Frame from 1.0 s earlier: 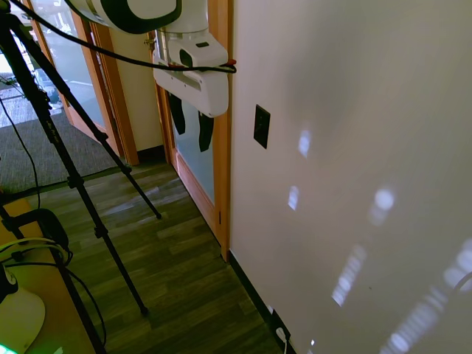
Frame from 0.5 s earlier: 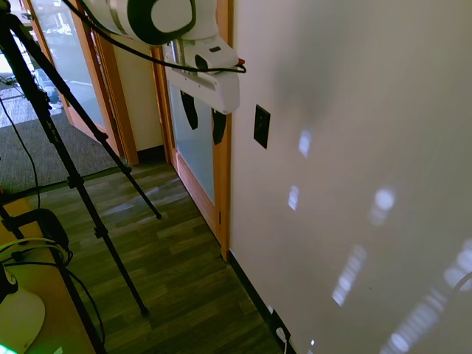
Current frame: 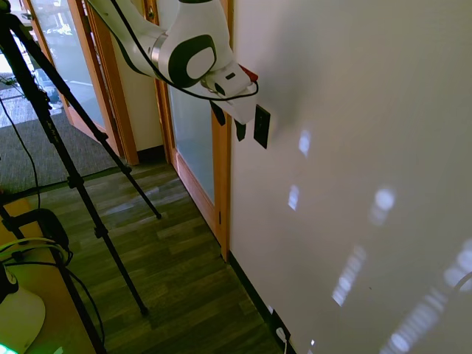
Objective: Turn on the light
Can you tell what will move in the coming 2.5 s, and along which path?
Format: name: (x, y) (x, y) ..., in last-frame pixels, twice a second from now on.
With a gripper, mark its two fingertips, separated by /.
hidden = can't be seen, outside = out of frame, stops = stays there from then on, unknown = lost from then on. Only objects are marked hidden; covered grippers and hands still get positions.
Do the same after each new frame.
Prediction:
robot gripper: (223, 125)/(240, 141) (241, 122)/(255, 140) (250, 126)/(261, 140) (256, 132)/(261, 138) (254, 128)/(257, 132) (248, 124)/(251, 128)

